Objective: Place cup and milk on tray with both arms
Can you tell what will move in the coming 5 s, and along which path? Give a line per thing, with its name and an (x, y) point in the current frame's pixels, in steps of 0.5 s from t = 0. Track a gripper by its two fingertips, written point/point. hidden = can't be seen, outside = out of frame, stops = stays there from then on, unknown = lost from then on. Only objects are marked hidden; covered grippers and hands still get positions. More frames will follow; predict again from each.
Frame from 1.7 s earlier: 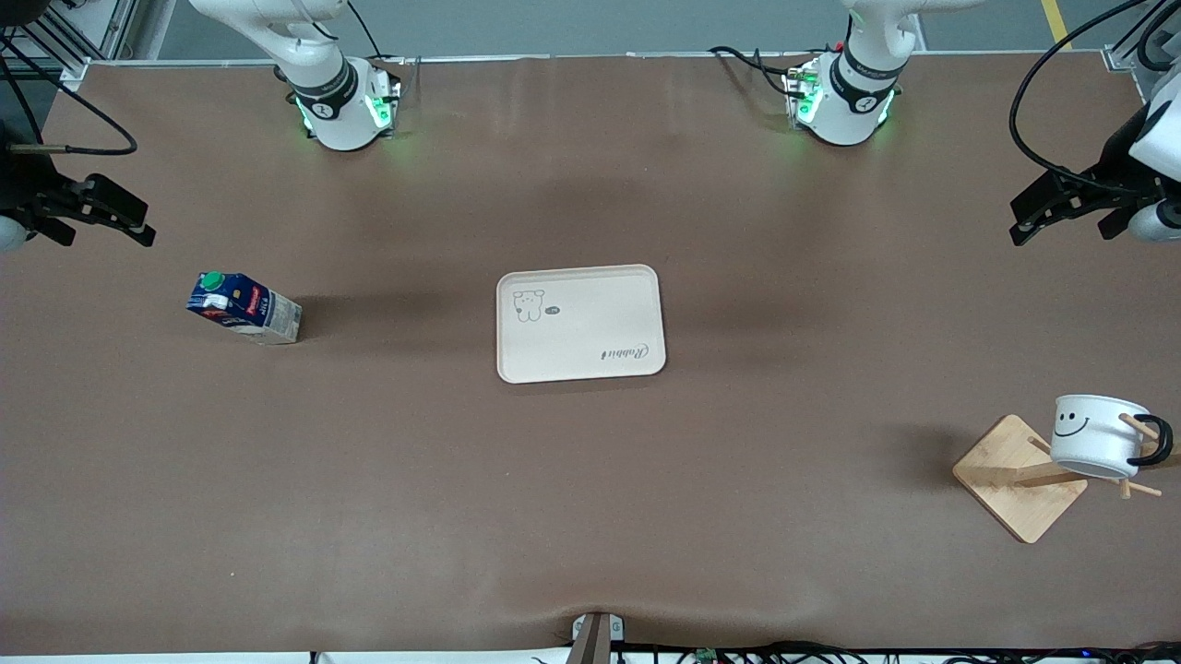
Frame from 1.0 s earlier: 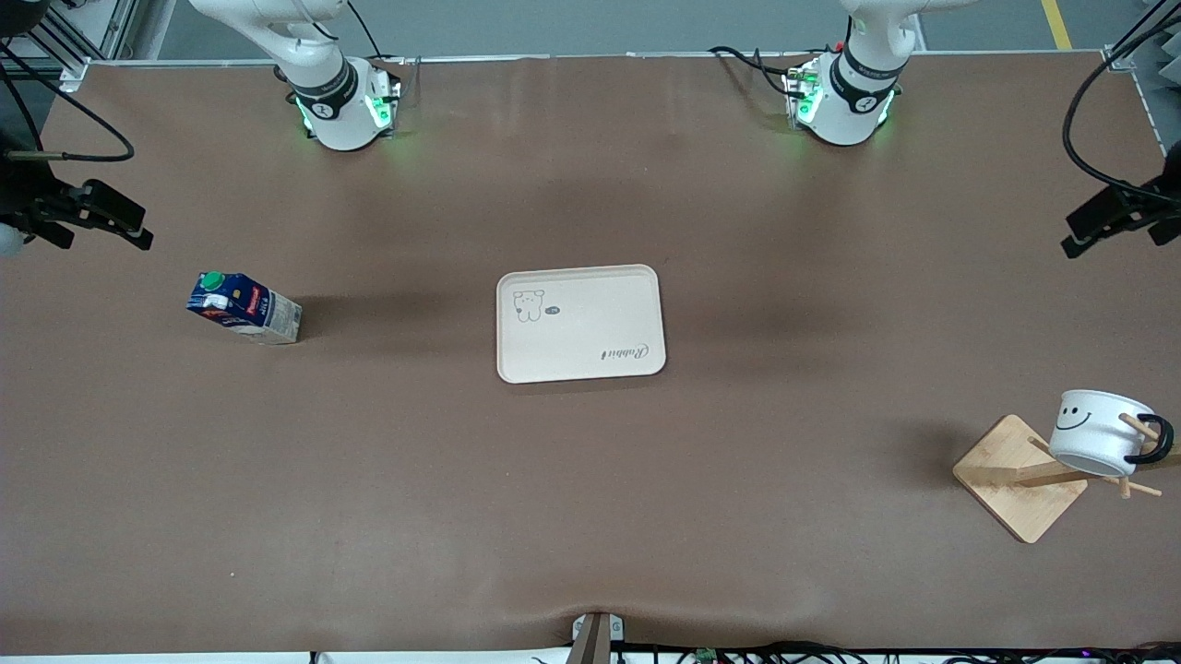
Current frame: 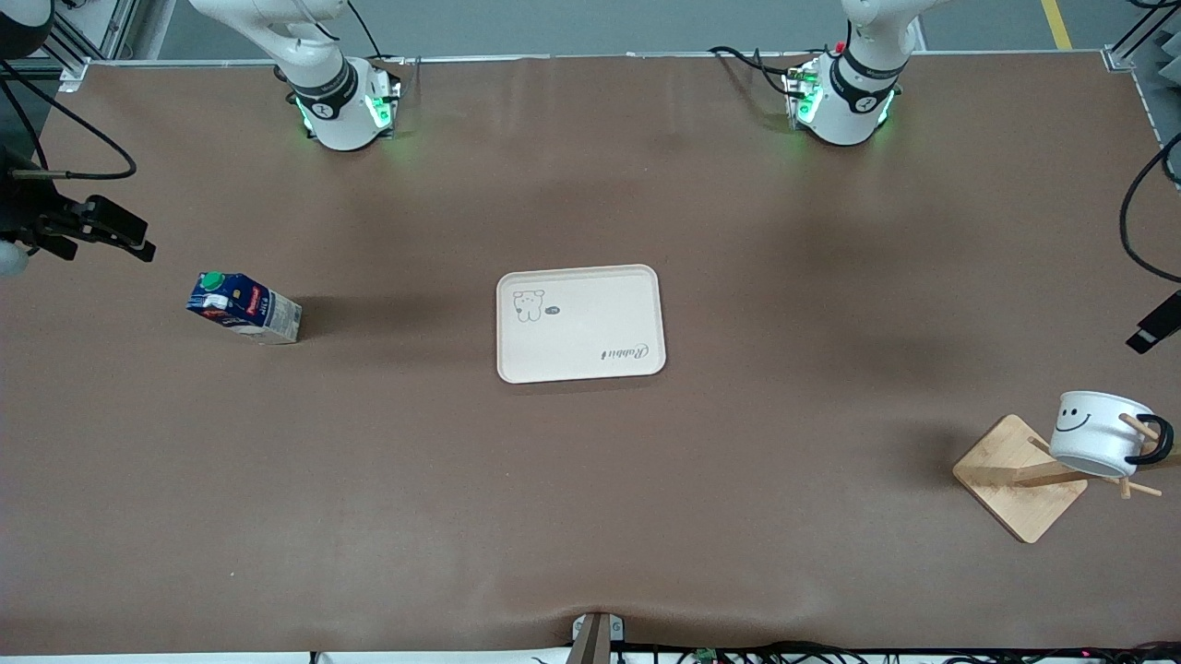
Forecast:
white smiley mug: (1104, 433) (1104, 433) (1104, 433) (1106, 435) (1106, 437) (1096, 436) (1058, 391) (1016, 353) (950, 343) (841, 335) (719, 324)
robot's left gripper: (1138, 348)/outside (1090, 364)/(1134, 341) (1076, 387)/(1121, 366) (1063, 420)/(1095, 407) (1066, 423)/(1074, 422) (1057, 425)/(1063, 425) (1020, 380)/(1026, 380) (983, 332)/(989, 332) (922, 321)/(928, 321) (812, 322)/(817, 322) (698, 318)/(703, 318)
robot's right gripper: (77, 254)/(150, 255) (81, 259)/(153, 261) (92, 268)/(163, 269) (109, 281)/(177, 282) (131, 295)/(196, 297) (139, 298)/(202, 300) (154, 309)/(214, 312) (165, 318)/(219, 319) (172, 302)/(226, 303) (170, 294)/(222, 297) (183, 294)/(233, 296)

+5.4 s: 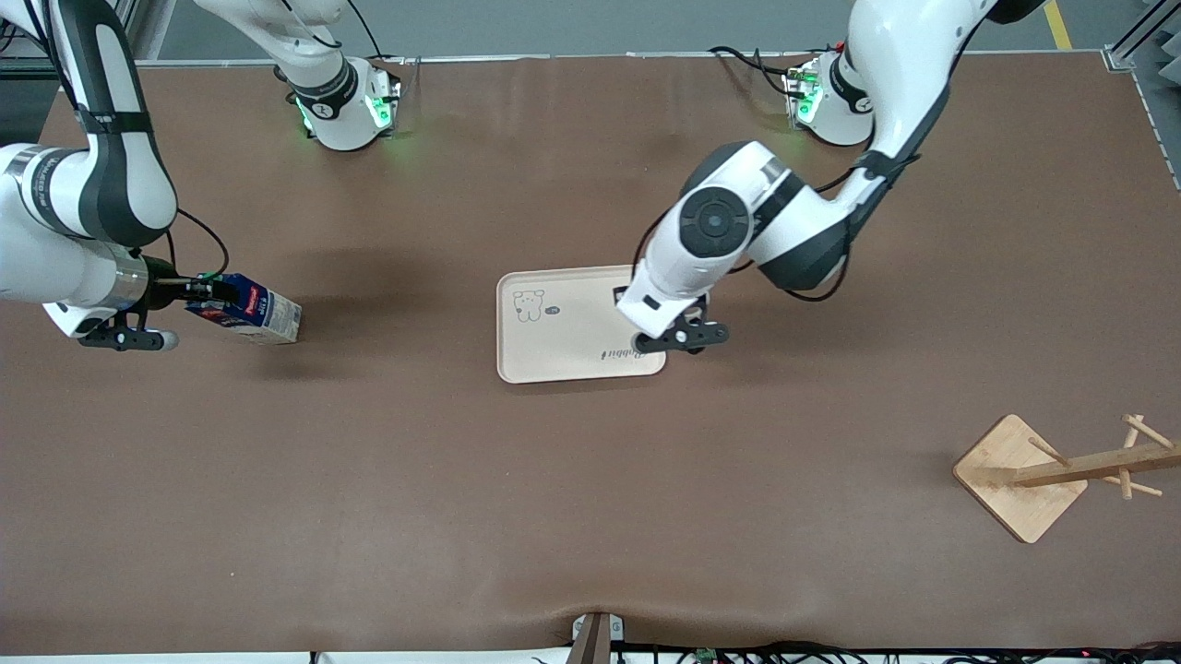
blue milk carton: (245, 308) (244, 310) (231, 314) (229, 325) (324, 323) (437, 311) (506, 304) (521, 304) stops
robot's left gripper: (644, 306)/(648, 305) (617, 302)/(622, 301) (609, 294)/(613, 293) (609, 304)/(623, 302) (617, 345)/(667, 336) (733, 362)/(794, 347) (902, 341)/(976, 333) (1017, 278)/(1103, 263) (1035, 251)/(1126, 238) (1069, 223)/(1161, 216) (1045, 223)/(1135, 218)
robot's right gripper: (196, 293)/(234, 295) (201, 295)/(230, 296) (184, 298)/(215, 299) (179, 309)/(213, 308) (268, 312)/(301, 310) (409, 299)/(441, 301) (481, 293)/(512, 296) (493, 292)/(523, 293) (485, 295)/(528, 296) (479, 297)/(532, 299) (444, 312)/(502, 316)

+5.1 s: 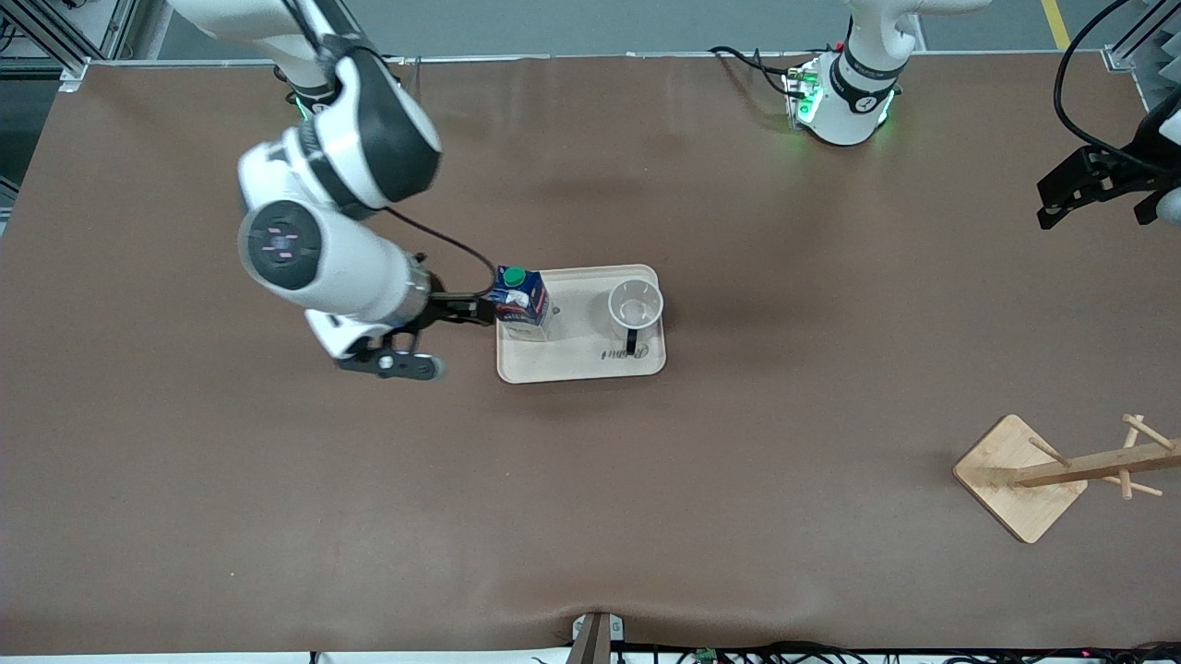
robot's left gripper: (1044, 223)/(1133, 218) (1040, 224)/(1128, 219) (1030, 235)/(1116, 231) (1028, 234)/(1113, 230) (1016, 233)/(1098, 230) (1006, 235)/(1086, 229) (1008, 228)/(1088, 222) (1015, 219)/(1096, 212) stops
robot's right gripper: (425, 312)/(484, 318) (295, 337)/(362, 344) (136, 311)/(209, 310) (89, 259)/(155, 264) (72, 246)/(141, 249) (50, 243)/(124, 244) (35, 251)/(111, 253) (35, 251)/(111, 253) (26, 252)/(101, 256) stops

